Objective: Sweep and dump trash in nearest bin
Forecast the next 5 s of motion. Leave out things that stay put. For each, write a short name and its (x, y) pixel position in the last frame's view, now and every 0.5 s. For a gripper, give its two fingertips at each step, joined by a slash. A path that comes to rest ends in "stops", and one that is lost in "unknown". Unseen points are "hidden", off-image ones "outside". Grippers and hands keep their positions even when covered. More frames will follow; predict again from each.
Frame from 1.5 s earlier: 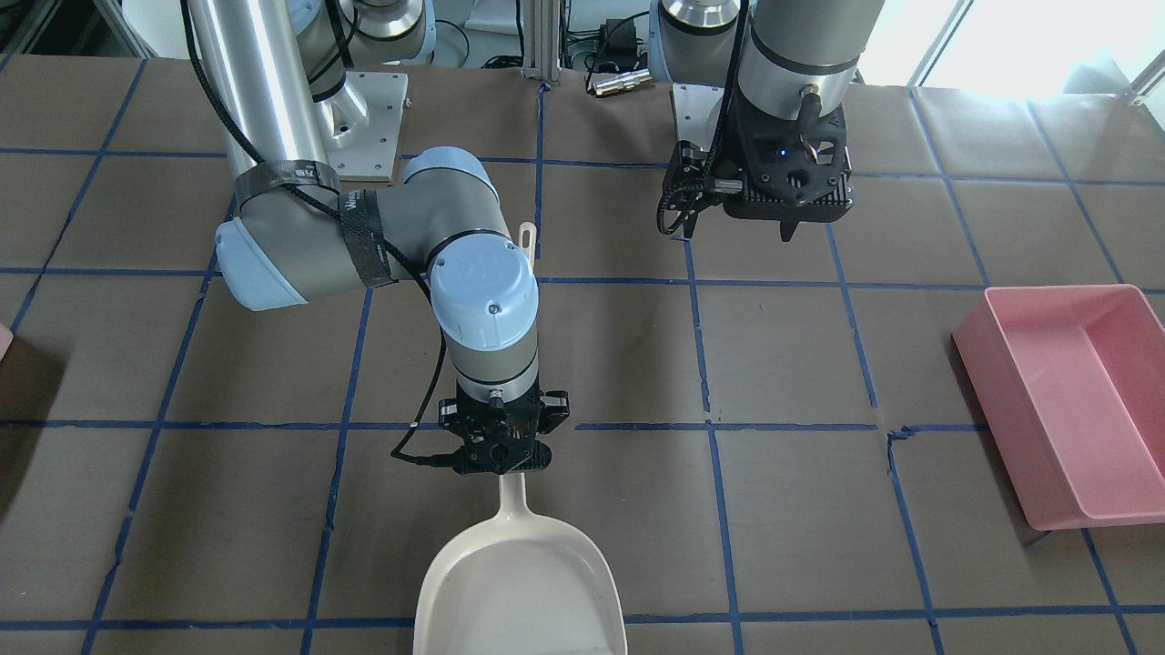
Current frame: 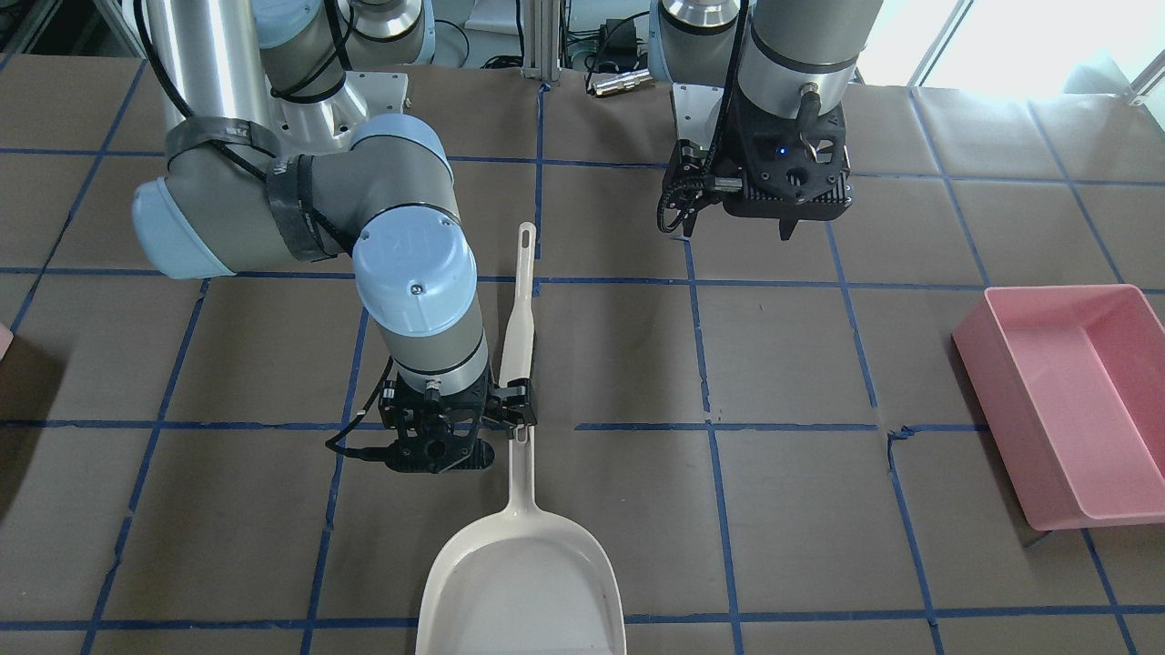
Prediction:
white hand brush with dark bristles: (519, 322) (499, 328) (480, 334) (466, 338) stops
robot's right gripper: (507, 432)/(427, 432) (397, 351)/(306, 354) (324, 249)/(224, 255) (328, 230)/(228, 237) (326, 232)/(227, 239) (325, 230)/(225, 236) (328, 232)/(229, 238) (328, 232)/(230, 239) (299, 241)/(199, 246) (227, 260)/(125, 267) (134, 290)/(32, 300)

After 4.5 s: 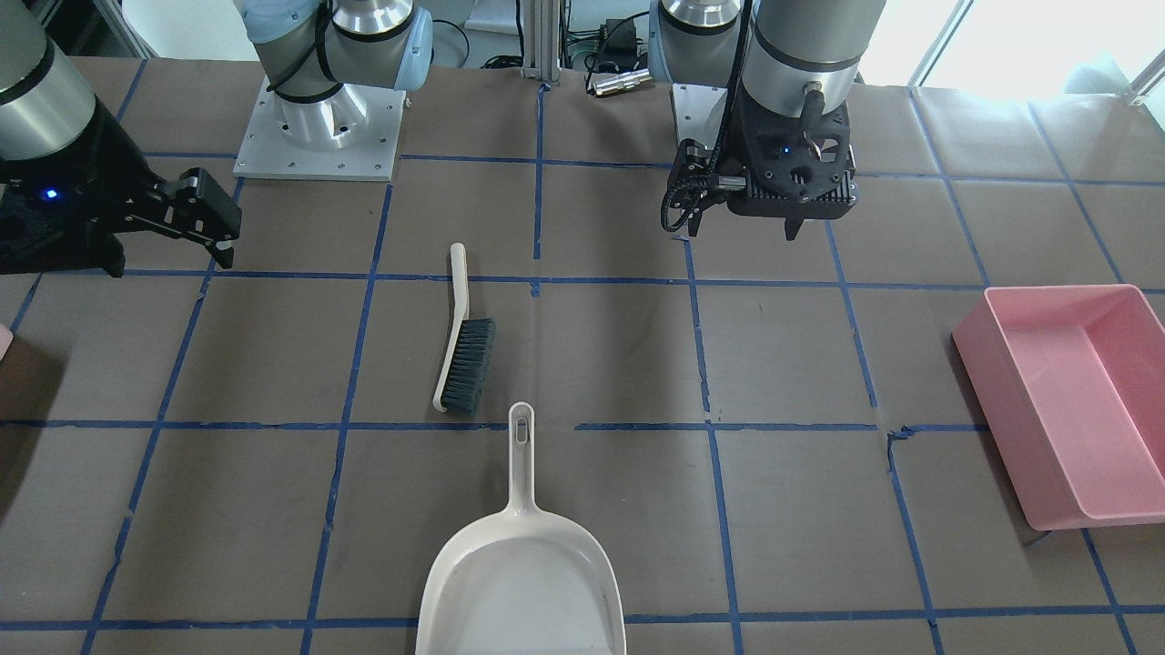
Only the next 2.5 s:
robot's right gripper: (226, 260)/(124, 267) (133, 290)/(31, 300) (33, 320)/outside outside outside outside

